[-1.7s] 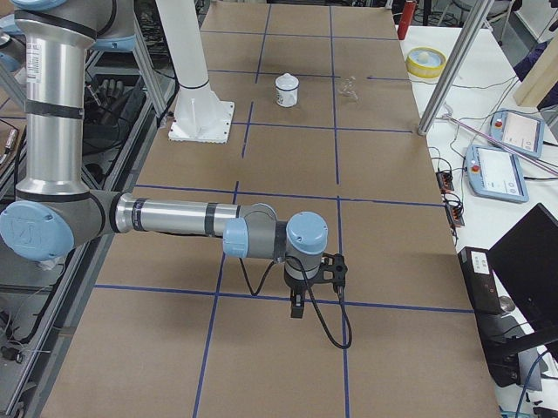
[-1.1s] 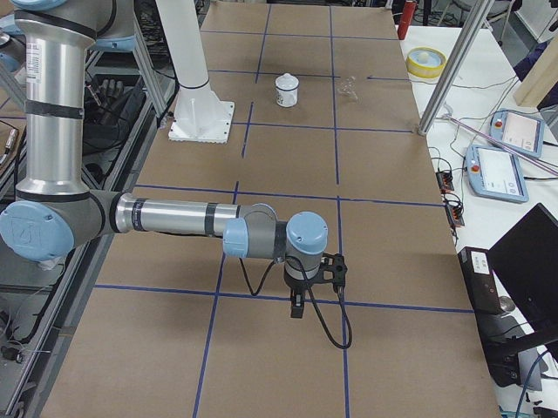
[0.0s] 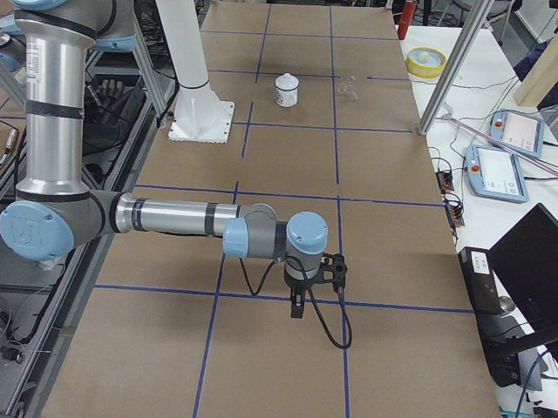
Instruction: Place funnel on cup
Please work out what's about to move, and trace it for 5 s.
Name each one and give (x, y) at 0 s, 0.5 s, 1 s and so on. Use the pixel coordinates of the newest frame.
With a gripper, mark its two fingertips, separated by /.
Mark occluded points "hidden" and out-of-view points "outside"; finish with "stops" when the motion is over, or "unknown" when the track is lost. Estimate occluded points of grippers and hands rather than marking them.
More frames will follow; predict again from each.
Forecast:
white cup lid: (287, 80) (287, 80) (287, 80) (287, 80) (287, 80) (287, 80) (287, 80) (287, 80) (287, 79) (289, 75) (294, 57)
robot's left gripper: outside outside/(323, 1) (324, 18)/(331, 23) (313, 48)/(324, 52) (298, 63)/(312, 69) (284, 71)/(298, 78) (282, 75)/(295, 82) (281, 77)/(293, 83) (281, 78)/(290, 83) (285, 71)/(290, 73) (289, 55)/(294, 57)

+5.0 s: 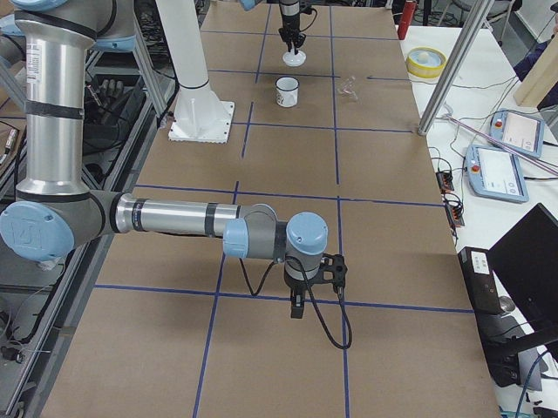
white cup lid: (294, 57) (295, 66) (295, 75) (296, 80) stops
clear funnel: (348, 88) (348, 88) (348, 88) (348, 88) (348, 88) (348, 88) (348, 88) (347, 88) (347, 87) (345, 83) (342, 77)
robot's left gripper: (289, 55)/(294, 57) (288, 66)/(293, 68) (290, 74)/(295, 76) (285, 70)/(297, 76) (301, 62)/(316, 65) (327, 67)/(342, 62) (344, 75)/(358, 66) (345, 80)/(359, 71) (348, 83)/(361, 75) (355, 81)/(356, 80) (357, 71)/(357, 70)

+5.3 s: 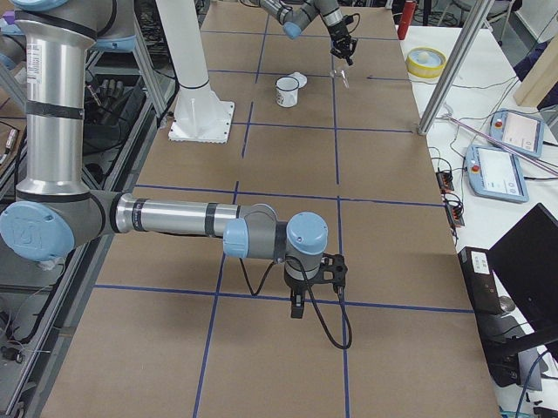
clear funnel: (340, 73) (322, 71) (304, 69) (288, 69) (283, 76) (284, 77) (284, 79) stops
robot's left gripper: (348, 68)/(349, 68) (324, 65)/(325, 65) (303, 69)/(304, 70) (298, 73)/(298, 73) (293, 81)/(293, 82) (292, 84)/(293, 85) (294, 85)/(294, 85) (295, 86)/(295, 87) (291, 81)/(301, 87) (312, 53)/(323, 62) (320, 21)/(324, 30)

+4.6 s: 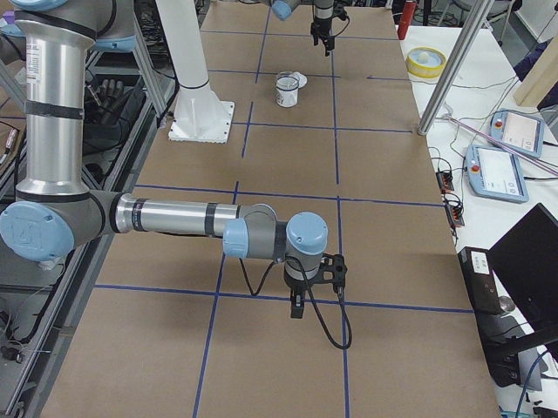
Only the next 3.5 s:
robot's left gripper: (314, 48)/(324, 58) (319, 17)/(323, 26) outside/(314, 3) outside stops

